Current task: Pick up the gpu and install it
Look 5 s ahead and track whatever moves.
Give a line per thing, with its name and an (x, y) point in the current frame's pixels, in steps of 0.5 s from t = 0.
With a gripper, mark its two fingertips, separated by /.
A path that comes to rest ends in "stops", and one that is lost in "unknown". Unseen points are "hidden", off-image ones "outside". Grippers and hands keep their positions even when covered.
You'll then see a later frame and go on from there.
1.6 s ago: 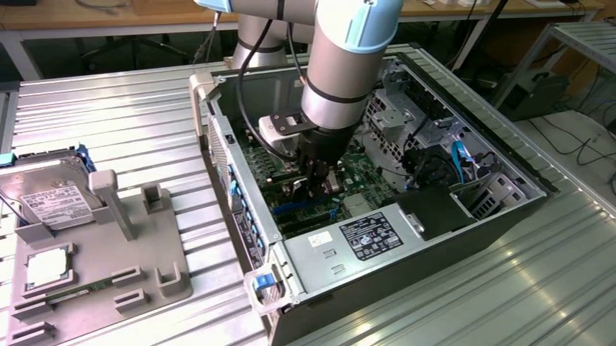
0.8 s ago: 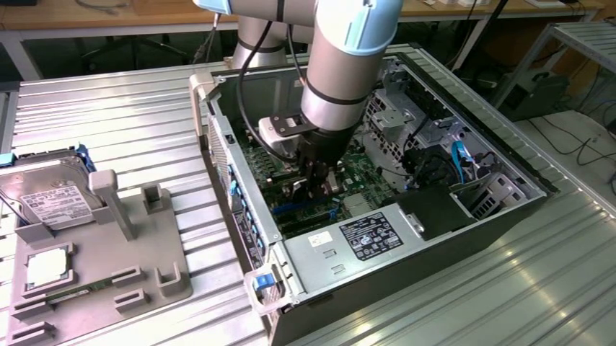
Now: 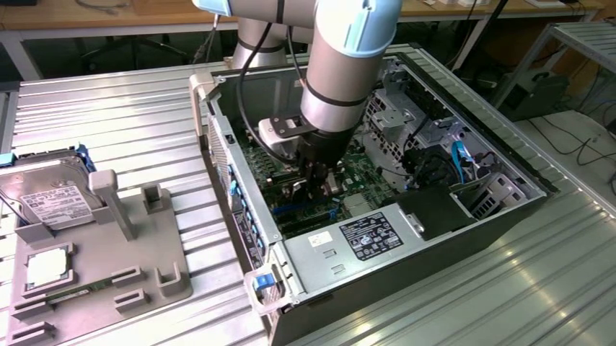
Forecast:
gripper: (305, 190)/(310, 199) (305, 191)/(309, 200) (305, 192)/(309, 200) (305, 192)/(309, 201) (304, 192)/(308, 201) (303, 193)/(308, 202) (303, 193)/(308, 202) (303, 191)/(309, 201) (304, 181)/(312, 196) (306, 173)/(314, 188) (307, 169)/(315, 184)

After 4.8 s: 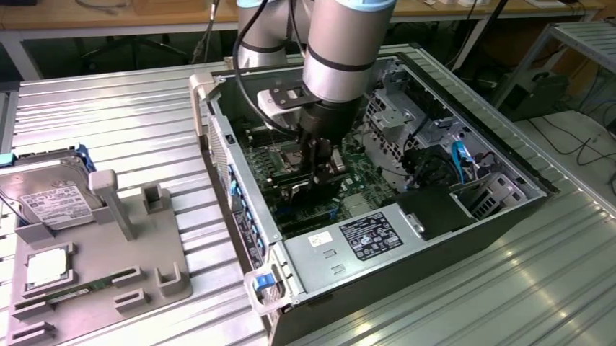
gripper: (307, 169)/(315, 185) (308, 165)/(317, 180) (309, 167)/(316, 178) (312, 172)/(313, 173) (312, 173)/(312, 173) (312, 173)/(312, 173) (311, 173)/(312, 173) (304, 175)/(304, 175) (297, 177)/(298, 177) (292, 178)/(292, 179) (287, 180)/(287, 180)

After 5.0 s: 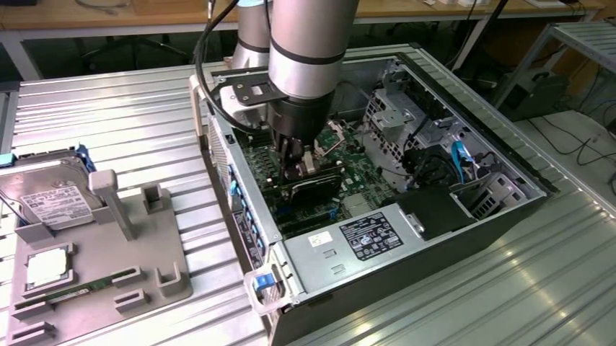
gripper: (287, 180)/(287, 180) (286, 180)/(286, 180) (286, 178)/(286, 178) (287, 181)/(287, 181) (283, 181)/(283, 182) (281, 182)/(281, 182) (279, 182)/(279, 182) (276, 181)/(276, 181) (272, 182)/(272, 182) (269, 183)/(269, 183) (265, 183)/(265, 183)

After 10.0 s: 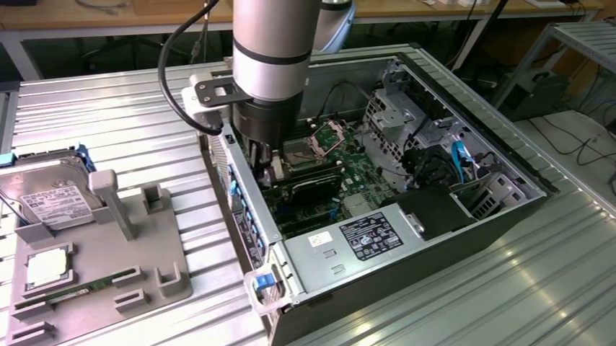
gripper: (260, 187)/(260, 187) (264, 186)/(264, 187) (269, 185)/(269, 186) (270, 185)/(270, 185) (270, 186)/(270, 187) (269, 187)/(270, 187) (269, 186)/(269, 187) (269, 187)/(270, 187) (271, 188)/(271, 188) (274, 187)/(275, 188) (276, 187)/(276, 187)

